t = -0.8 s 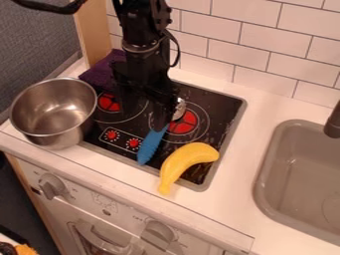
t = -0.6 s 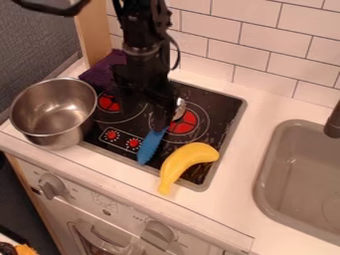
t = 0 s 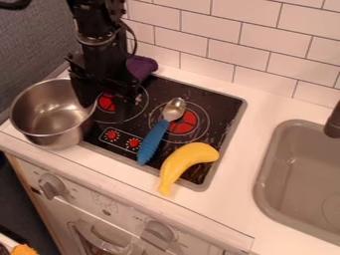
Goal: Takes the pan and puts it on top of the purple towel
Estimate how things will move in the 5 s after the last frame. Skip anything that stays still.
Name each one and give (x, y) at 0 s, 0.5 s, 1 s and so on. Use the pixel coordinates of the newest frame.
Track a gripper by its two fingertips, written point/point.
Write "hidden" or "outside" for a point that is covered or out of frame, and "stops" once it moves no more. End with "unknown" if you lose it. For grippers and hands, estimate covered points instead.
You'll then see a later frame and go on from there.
stainless steel pan: (54, 113) (54, 114) (57, 114) (58, 113) (58, 113) (58, 113) (62, 110) (71, 101) (79, 92) (89, 82) (99, 71)
black robot gripper: (86, 106)/(120, 119) (82, 121)/(115, 133) (84, 120)/(101, 127) (94, 91)/(102, 94) (97, 93)/(112, 97) (92, 109)/(117, 118) (90, 122)/(115, 133) (97, 120)/(112, 126) (103, 109)/(112, 113) (111, 95)/(122, 100) (118, 82)/(132, 87)

